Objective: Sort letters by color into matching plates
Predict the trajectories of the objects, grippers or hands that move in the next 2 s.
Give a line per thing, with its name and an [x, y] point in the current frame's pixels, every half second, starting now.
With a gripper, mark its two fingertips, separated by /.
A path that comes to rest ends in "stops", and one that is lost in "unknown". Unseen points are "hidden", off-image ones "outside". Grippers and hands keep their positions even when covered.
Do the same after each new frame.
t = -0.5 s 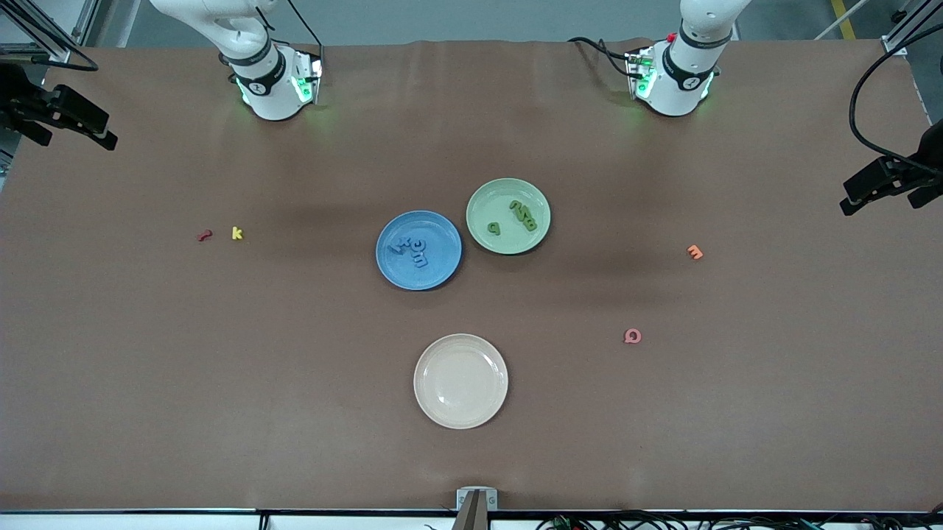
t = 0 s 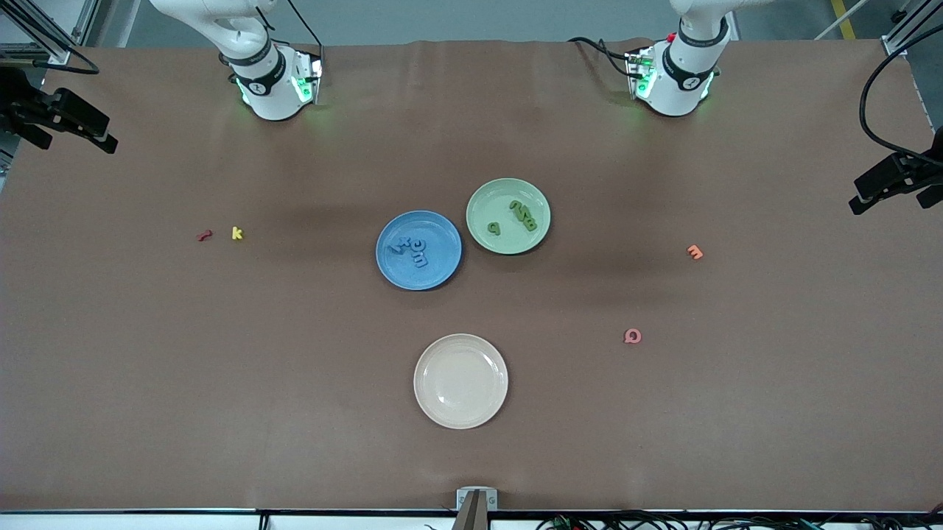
robot's right gripper: [53, 145]/[113, 148] [54, 153]/[114, 155] [65, 164]/[123, 167] stops

